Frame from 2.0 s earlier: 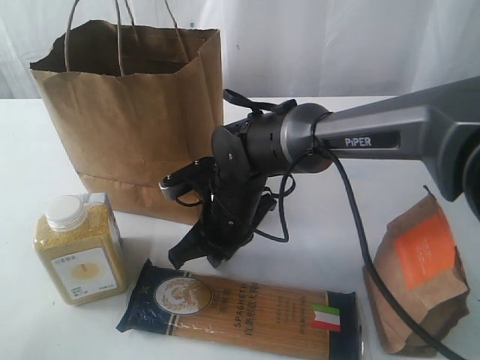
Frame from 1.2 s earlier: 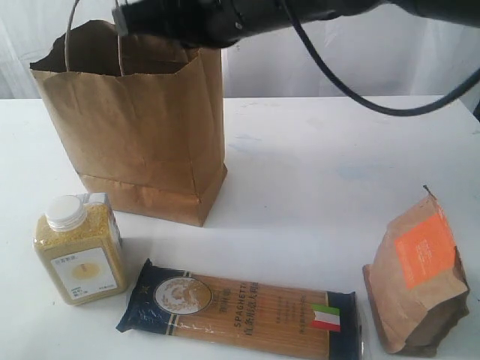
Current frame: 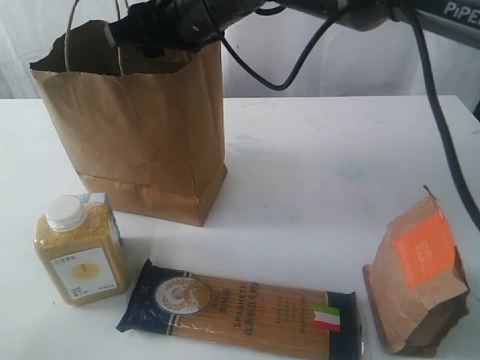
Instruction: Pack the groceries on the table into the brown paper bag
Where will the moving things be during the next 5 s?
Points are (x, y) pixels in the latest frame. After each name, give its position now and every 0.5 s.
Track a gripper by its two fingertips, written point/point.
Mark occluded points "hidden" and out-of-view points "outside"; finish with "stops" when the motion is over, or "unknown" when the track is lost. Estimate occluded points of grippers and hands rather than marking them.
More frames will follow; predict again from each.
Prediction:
brown pouch with orange label: (417, 276) (417, 276) (417, 276) (417, 276) (417, 276) (417, 276) (417, 276) (397, 233) (341, 99) (271, 14) (180, 2)
robot's right gripper: (137, 46)/(179, 36) outside (322, 21)/(378, 5) (338, 174)/(400, 159) (368, 192)/(449, 176) (385, 223)/(467, 211) (409, 254)/outside (373, 298)/(442, 287) (345, 187)/(395, 182) outside outside

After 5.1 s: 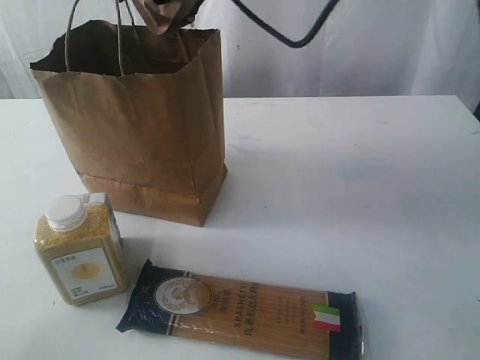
brown pouch with orange label: (161, 0) (149, 25) (137, 51) (127, 71) hidden hidden hidden hidden hidden hidden hidden
robot's right gripper: outside (153, 52)/(190, 28) (154, 81)/(189, 57) (150, 57)/(199, 27) (129, 12)/outside outside (262, 112)/(331, 72) (161, 226)/(207, 151) (37, 192)/(97, 124) (89, 245)/(121, 177) (88, 223)/(109, 172)

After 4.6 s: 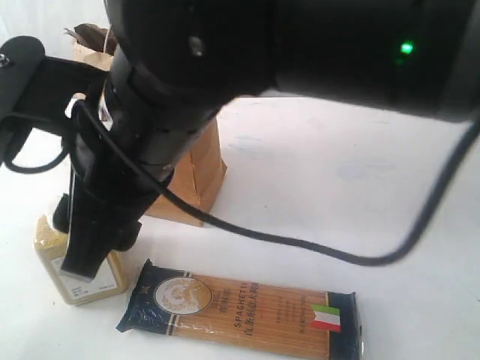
yellow grain jar with white cap: (79, 251) (79, 251) (79, 251) (80, 252) (141, 183) (166, 100) (178, 18) (176, 23) (170, 50) (167, 64) (170, 59)
robot's right gripper: (89, 238)/(119, 173) (77, 234)/(97, 183) (60, 260)/(78, 205) (60, 257)/(76, 218) (95, 199)/(122, 157) (207, 1)/outside outside outside (112, 26)/(148, 5) (141, 61)/(175, 42) (134, 38)/(180, 14)

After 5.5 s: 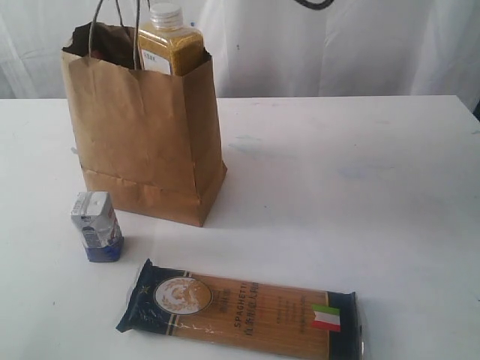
small white and blue carton: (98, 227) (98, 227) (98, 227) (98, 227) (98, 227) (98, 227) (98, 227) (98, 234) (103, 157) (108, 59) (111, 0)
robot's right gripper: outside outside outside (162, 191)/(207, 133) (39, 235)/(88, 176) (71, 220)/(102, 174) (69, 227)/(93, 180) (73, 243)/(92, 207) (48, 193)/(78, 163) (80, 48)/(124, 17) outside

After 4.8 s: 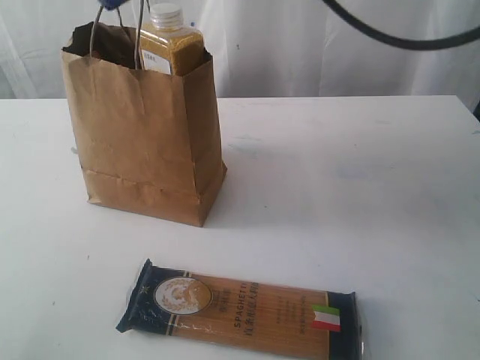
small white and blue carton: (111, 0) hidden hidden (113, 25) (107, 52) hidden hidden hidden hidden hidden hidden
robot's right gripper: outside outside outside outside (94, 37)/(130, 20) (84, 44)/(135, 20) (88, 14)/outside outside (216, 38)/outside (223, 293)/(262, 217) outside/(186, 291)

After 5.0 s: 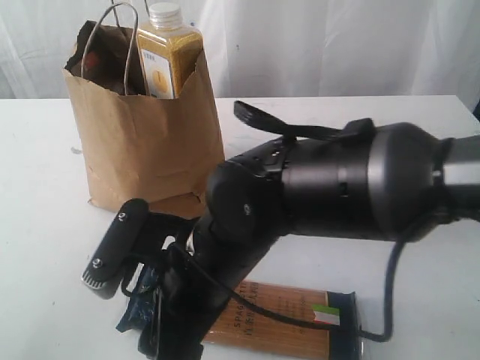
spaghetti packet: (243, 313) (243, 313) (242, 313) (230, 305) (196, 238) (150, 97) (143, 31) (163, 14) (179, 0) (181, 0) (176, 0)
robot's right gripper: outside/(186, 291) (151, 340)/(168, 273) (162, 343)/(177, 281) (161, 332)/(171, 299) (111, 249)/(130, 217) outside outside outside outside outside outside

